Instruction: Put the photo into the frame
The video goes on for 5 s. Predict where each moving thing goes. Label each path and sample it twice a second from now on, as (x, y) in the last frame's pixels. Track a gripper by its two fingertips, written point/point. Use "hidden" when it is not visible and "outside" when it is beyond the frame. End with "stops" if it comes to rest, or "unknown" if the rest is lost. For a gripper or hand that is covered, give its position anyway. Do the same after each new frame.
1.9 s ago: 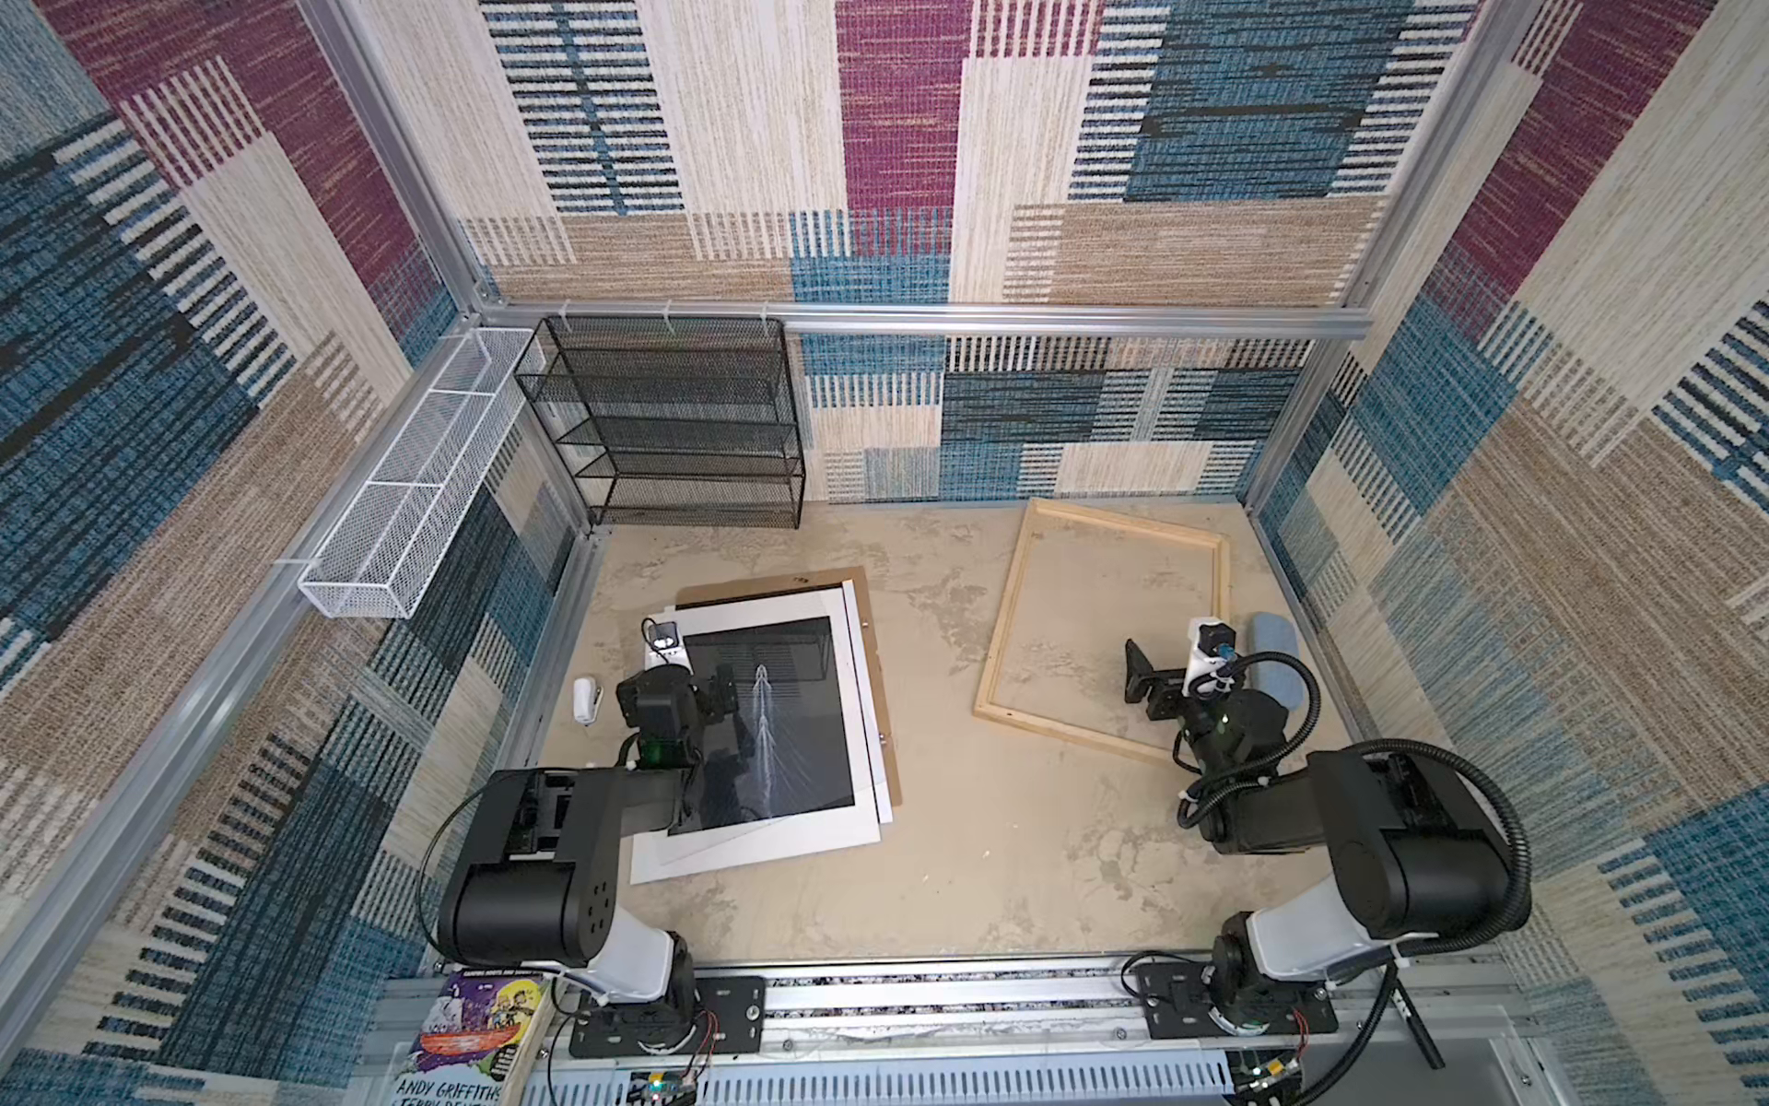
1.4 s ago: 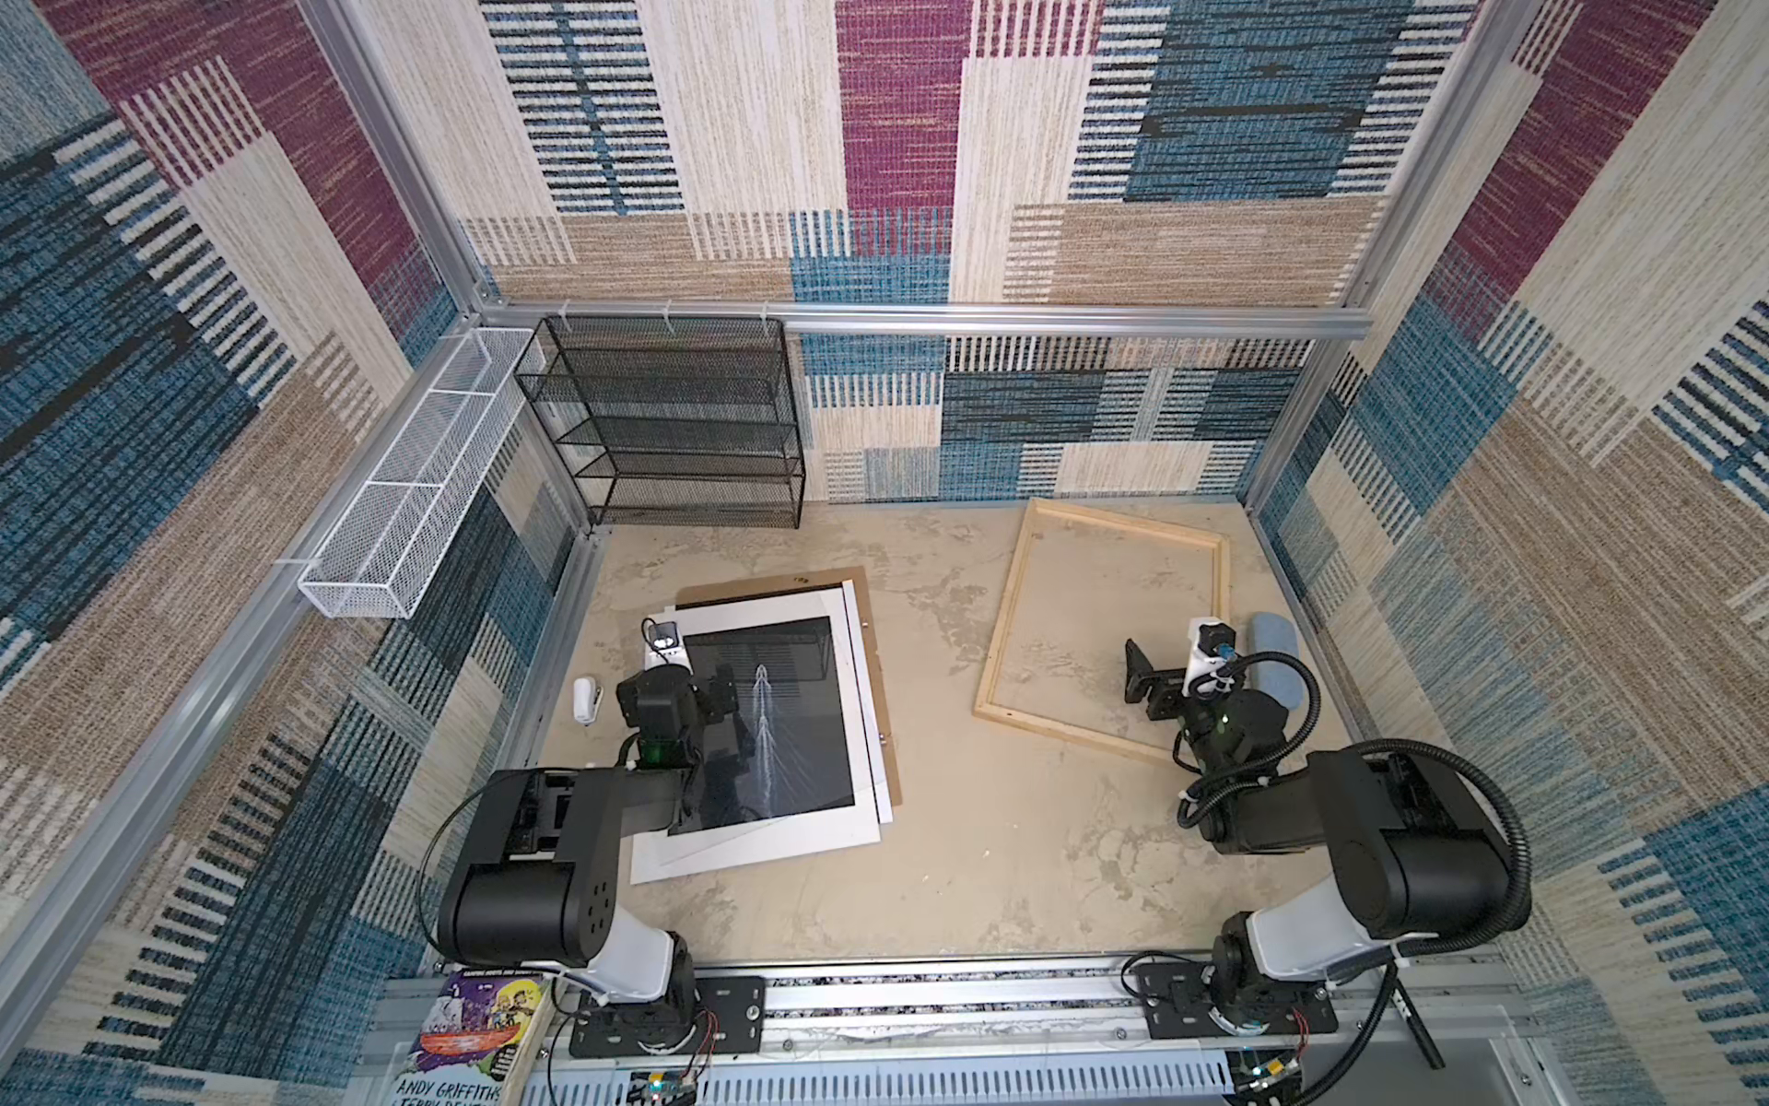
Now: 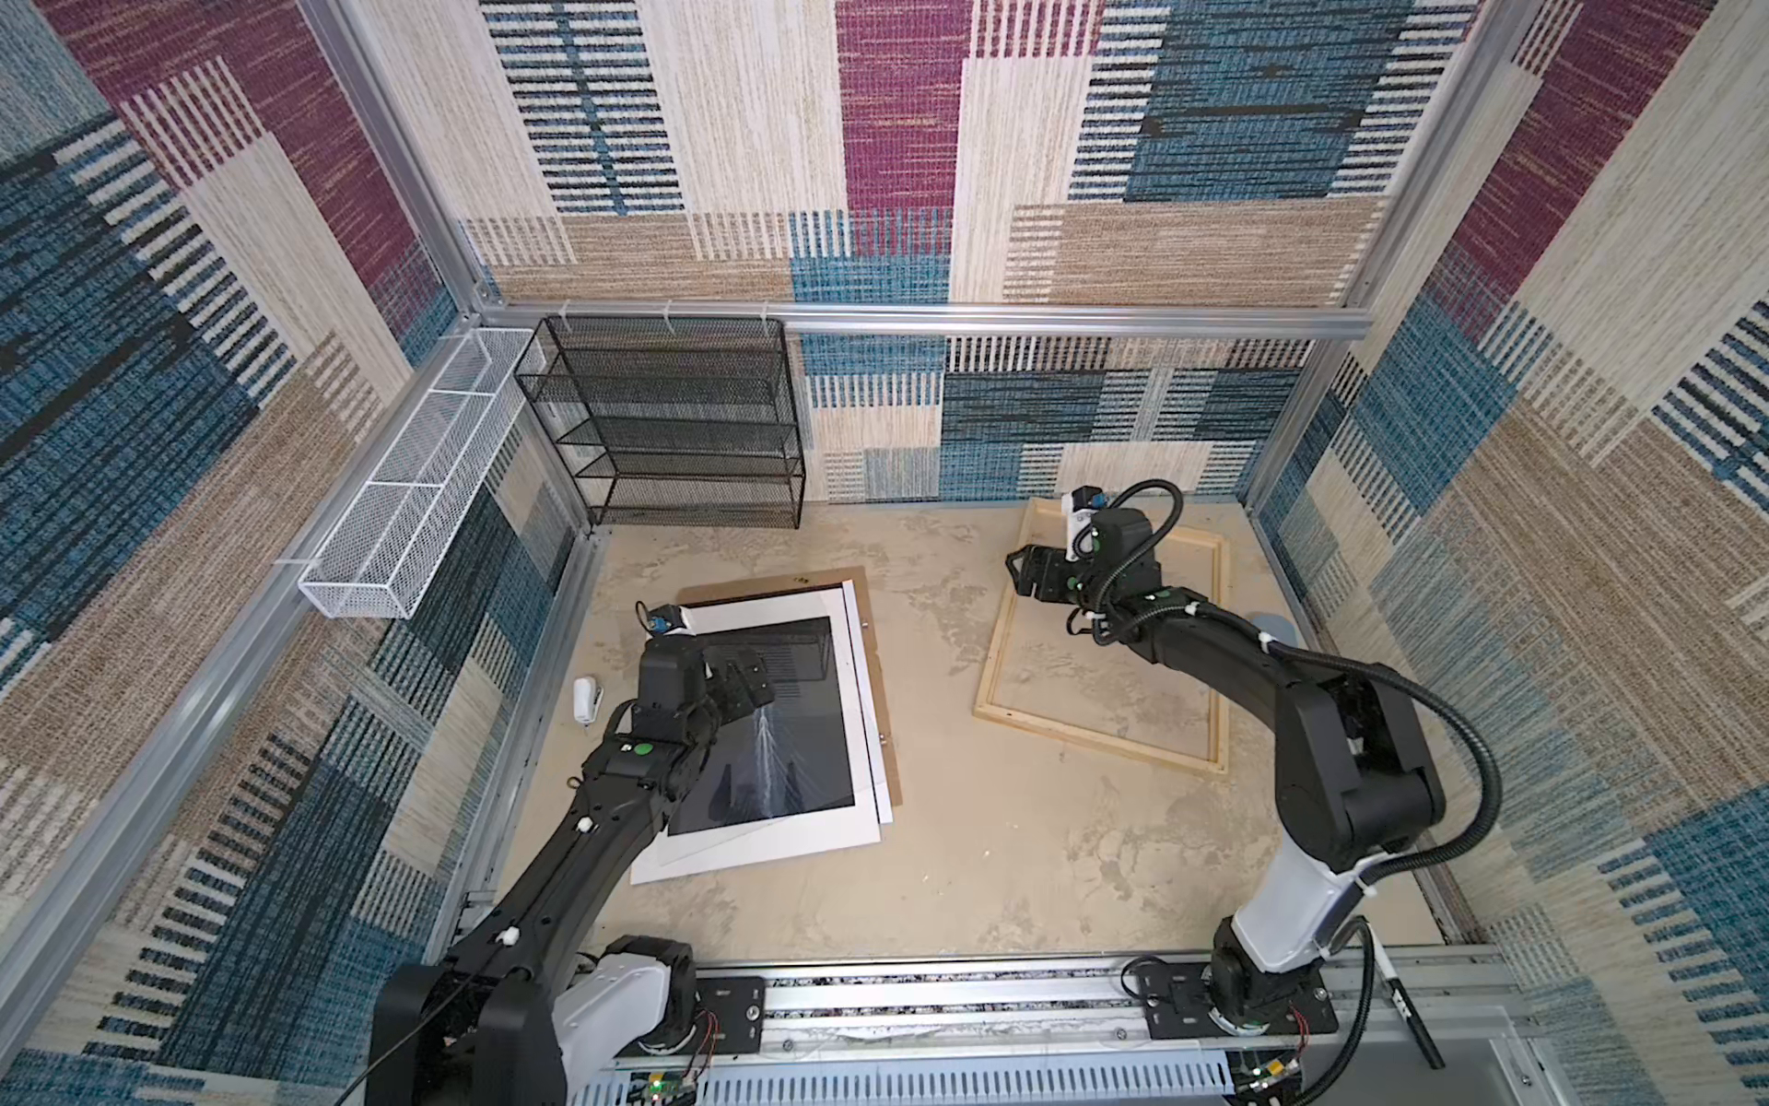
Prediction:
wooden picture frame: (1114, 628) (1114, 628) (1113, 632) (1108, 655) (1093, 690) stops
robot's left gripper: (695, 684)/(758, 657) (703, 698)/(770, 676) (704, 693)/(772, 673) (709, 689)/(777, 670) (715, 690)/(783, 671) (726, 701)/(791, 680) (740, 763)/(800, 738) (693, 768)/(763, 741) (617, 770)/(681, 725) (618, 786)/(674, 736) (633, 785)/(686, 735)
robot's right gripper: (1012, 556)/(1059, 562) (990, 596)/(1022, 604) (994, 611)/(1014, 615) (994, 672)/(1011, 674) (980, 726)/(996, 728) (961, 715)/(987, 718) (907, 700)/(936, 695) (866, 721)/(889, 716) (861, 723)/(884, 715) stops

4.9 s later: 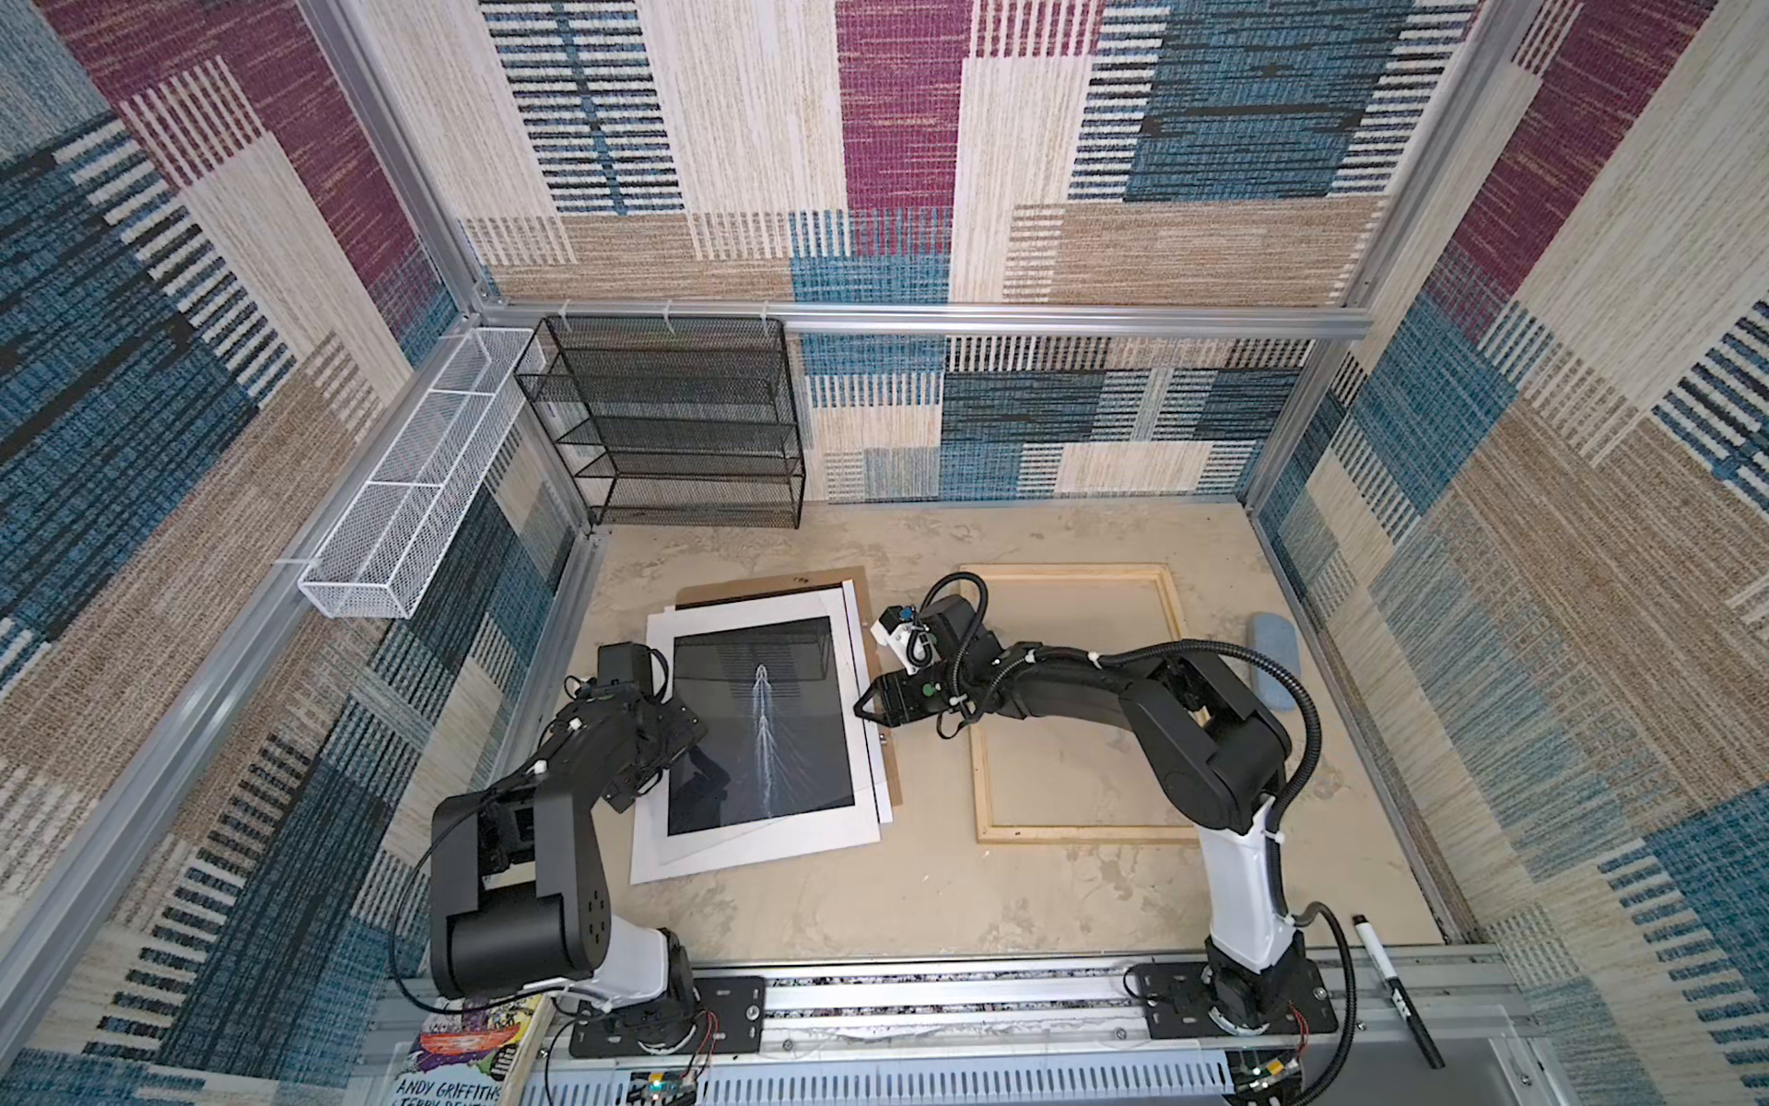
clear plastic sheet: (757, 722) (760, 719) (763, 716) (768, 713) (767, 708) (766, 702) (767, 697) (770, 697) stops
robot's left gripper: (631, 787)/(685, 737) (642, 774)/(694, 727) (649, 764)/(701, 721) (657, 757)/(706, 715) (656, 742)/(702, 702) (659, 703)/(699, 667) (666, 684)/(702, 652) (674, 681)/(703, 657) (681, 682)/(706, 661) (690, 672)/(696, 667) (694, 662)/(695, 661)

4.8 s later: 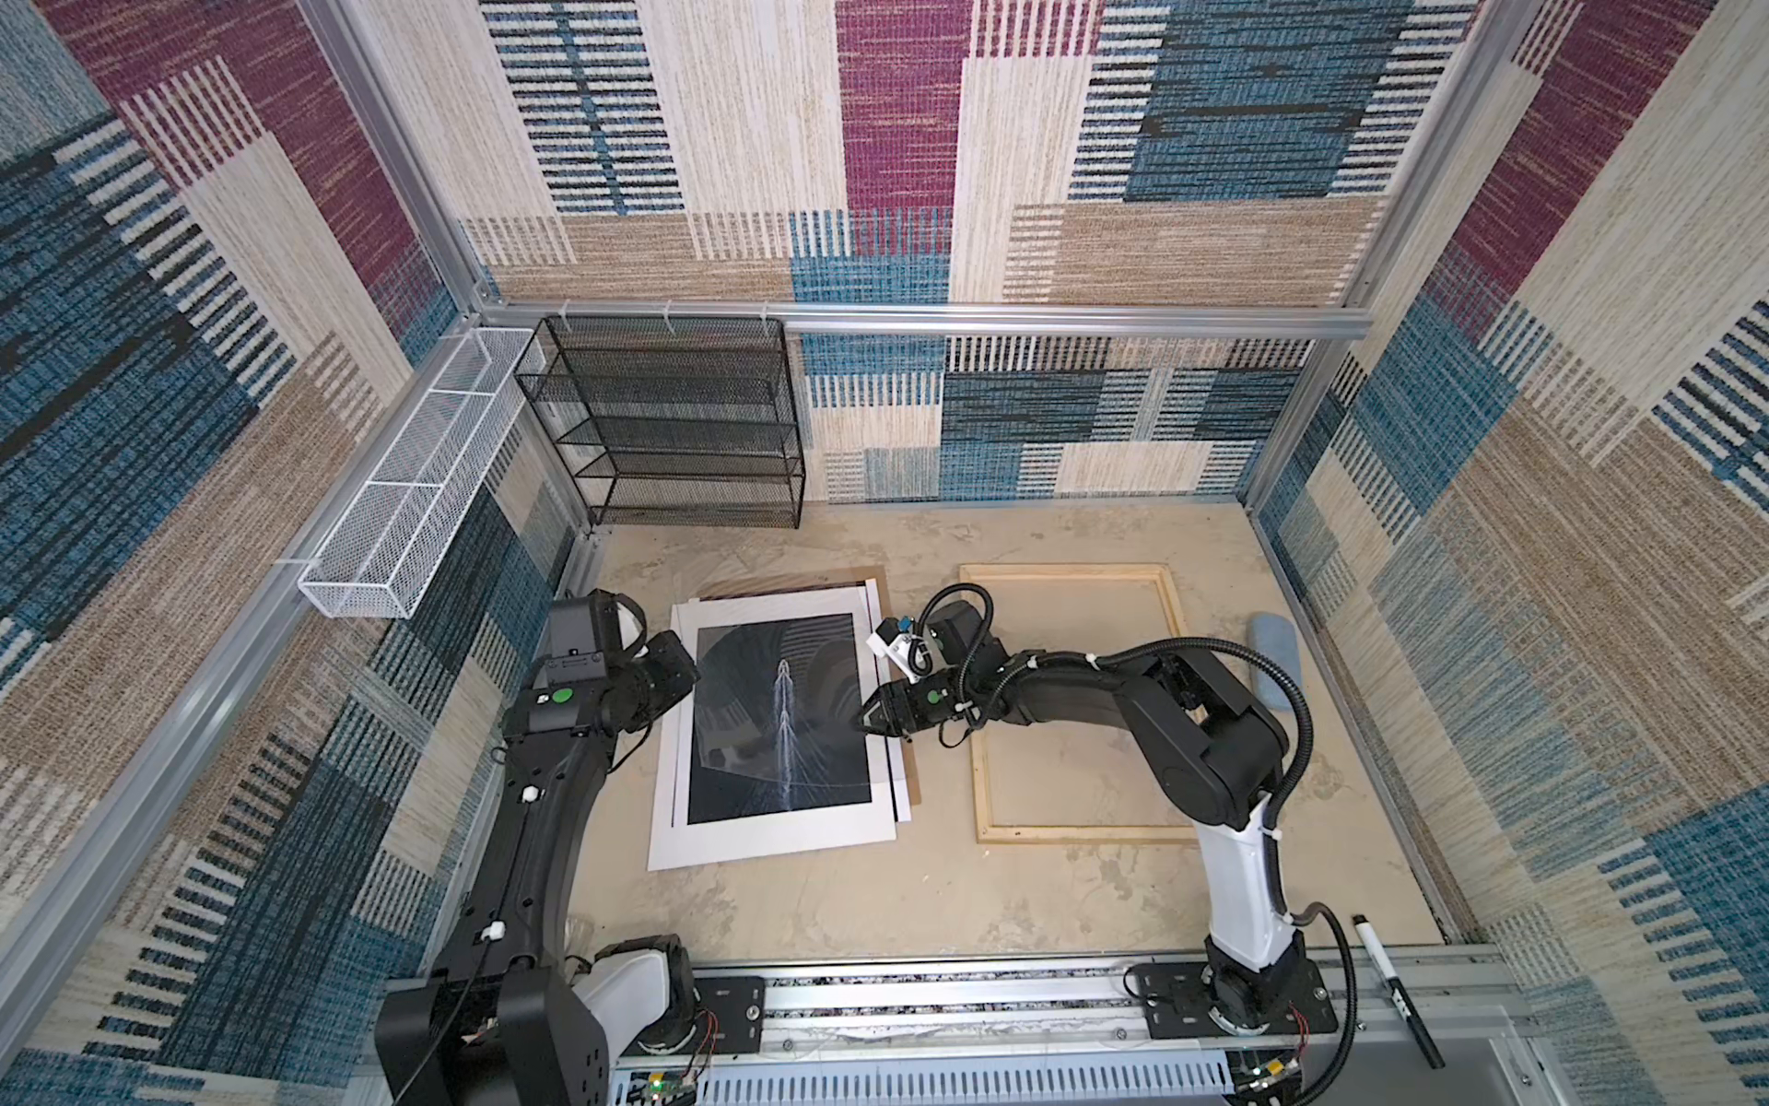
clear plastic sheet: (777, 694) (782, 678) (794, 655) (803, 636) (815, 625) (824, 618) (836, 617) (863, 619) (925, 635) (973, 654) (1008, 673)
robot's left gripper: (693, 666)/(693, 666) (695, 656)/(696, 656) (711, 639)/(711, 639) (716, 611)/(716, 611) (725, 589)/(726, 588) (732, 584)/(732, 584) (740, 596)/(741, 595) (770, 611)/(770, 611) (827, 626)/(827, 625) (879, 652)/(880, 652) (910, 667)/(911, 667)
robot's right gripper: (851, 726)/(870, 721) (872, 695)/(891, 692) (895, 687)/(917, 687) (904, 686)/(926, 687) (918, 680)/(936, 686) (926, 666)/(939, 675) (929, 657)/(934, 667) (967, 648)/(972, 662) (1023, 648)/(1033, 663) (1070, 654)/(1086, 670) (1096, 677)/(1108, 687)

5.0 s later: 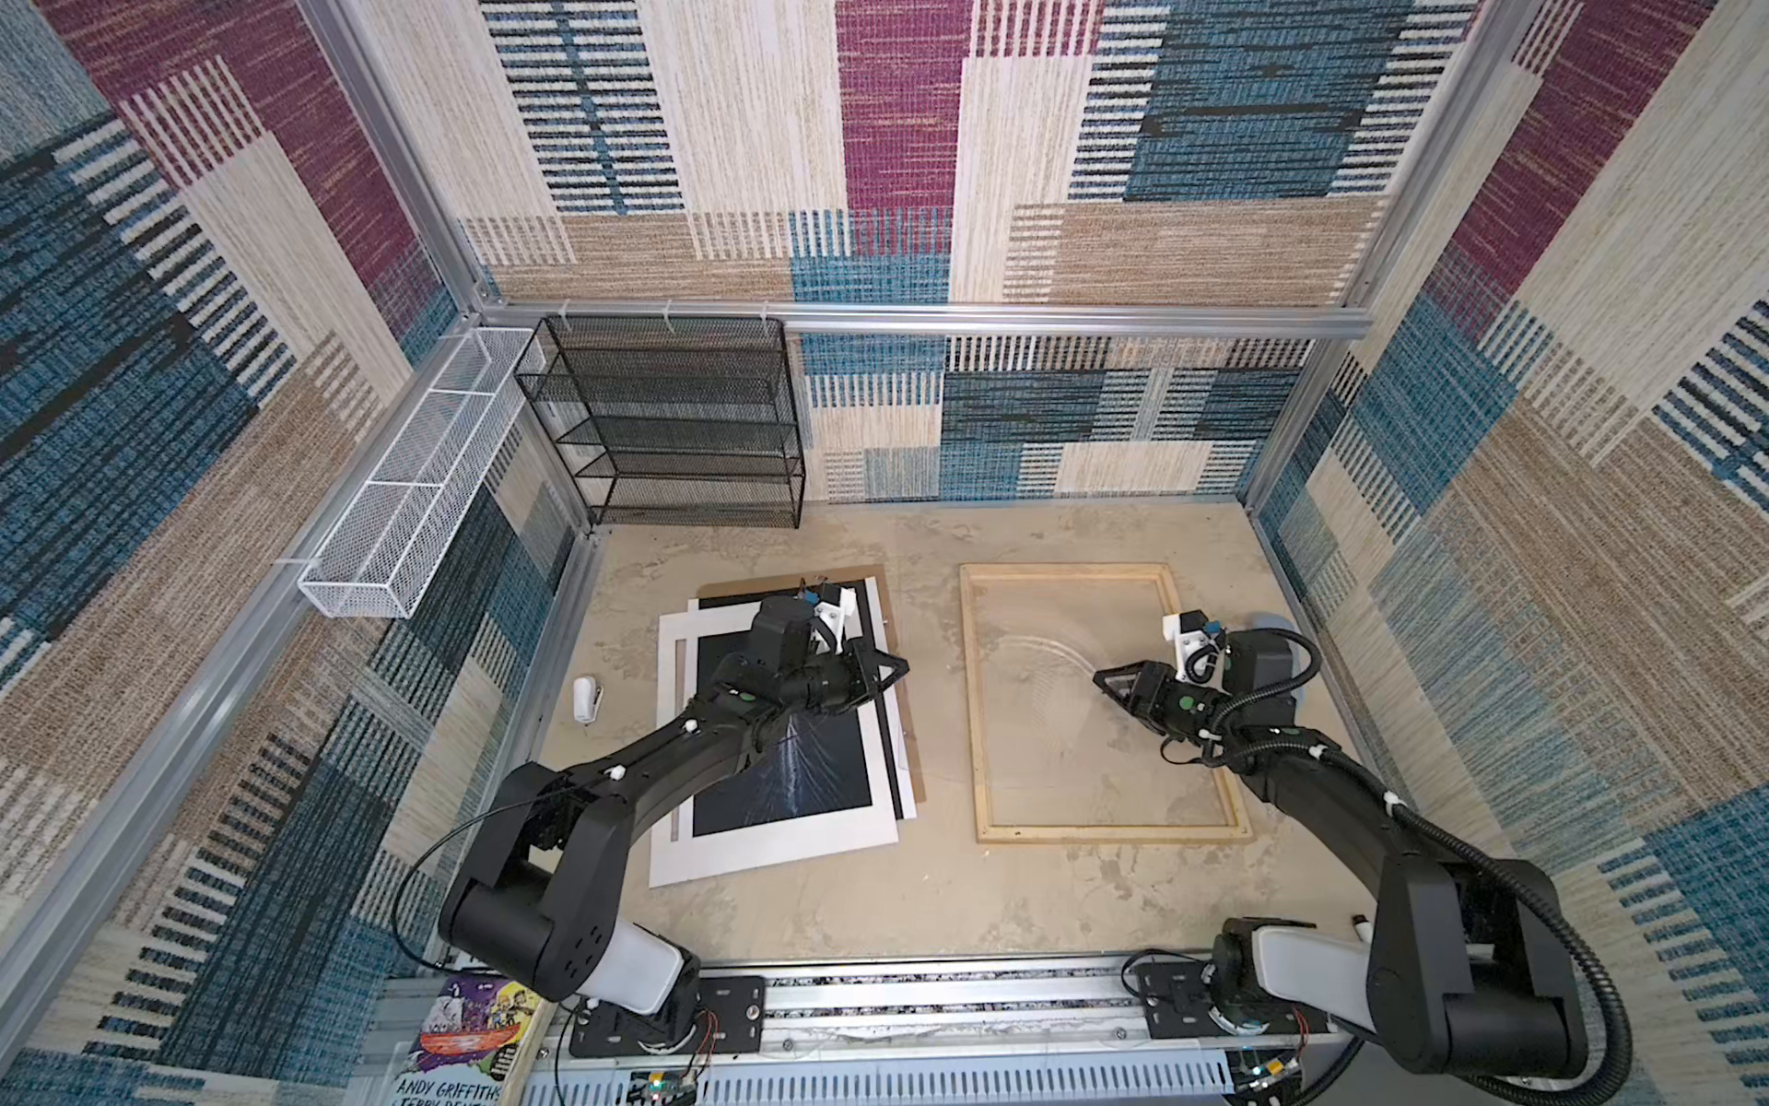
clear plastic sheet: (1006, 672) (1034, 683) (1044, 683) (1054, 688) (1068, 688) (1076, 690) (1081, 692) (1077, 698) (1068, 705) stops
robot's left gripper: (908, 667)/(908, 667) (939, 680)/(939, 680) (939, 690)/(950, 684) (956, 702)/(970, 697) (971, 706)/(986, 703) (979, 706)/(994, 703) (987, 715)/(1001, 713) (983, 716)/(998, 713) (965, 718)/(980, 716) stops
robot's right gripper: (1094, 676)/(1106, 687) (1122, 682)/(1129, 685) (1128, 680)/(1129, 680) (1131, 669)/(1132, 669) (1150, 667)/(1151, 668) (1158, 666)/(1159, 666) (1163, 671)/(1165, 672) (1164, 681)/(1166, 682) (1157, 700)/(1158, 701) (1153, 707)/(1154, 708) (1151, 721)/(1153, 721)

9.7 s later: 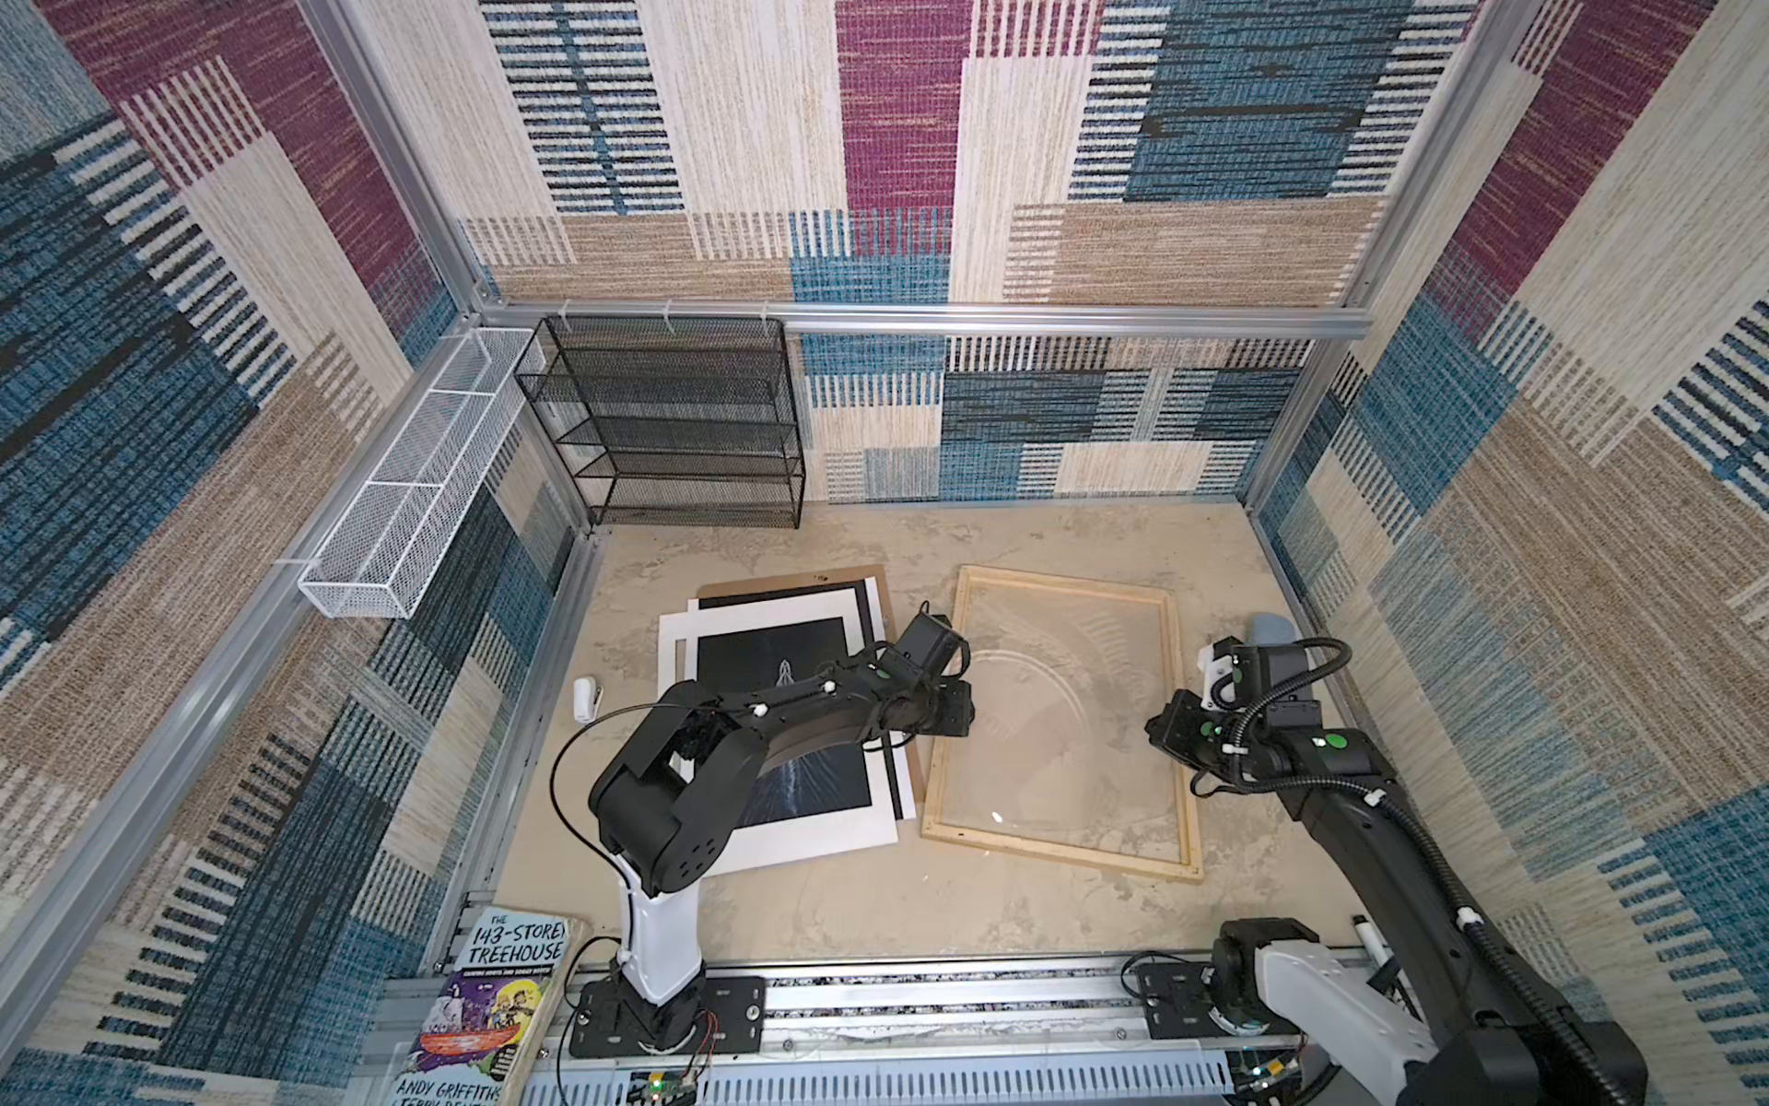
robot's right gripper: (1147, 727)/(1148, 727) (1146, 729)/(1147, 730) (1146, 728)/(1147, 729) (1151, 717)/(1153, 718) (1150, 723)/(1151, 724) (1149, 712)/(1150, 712) (1140, 696)/(1141, 696) (1139, 693)/(1141, 693) (1135, 686)/(1136, 687) (1130, 690)/(1148, 696) (1126, 691)/(1159, 702)

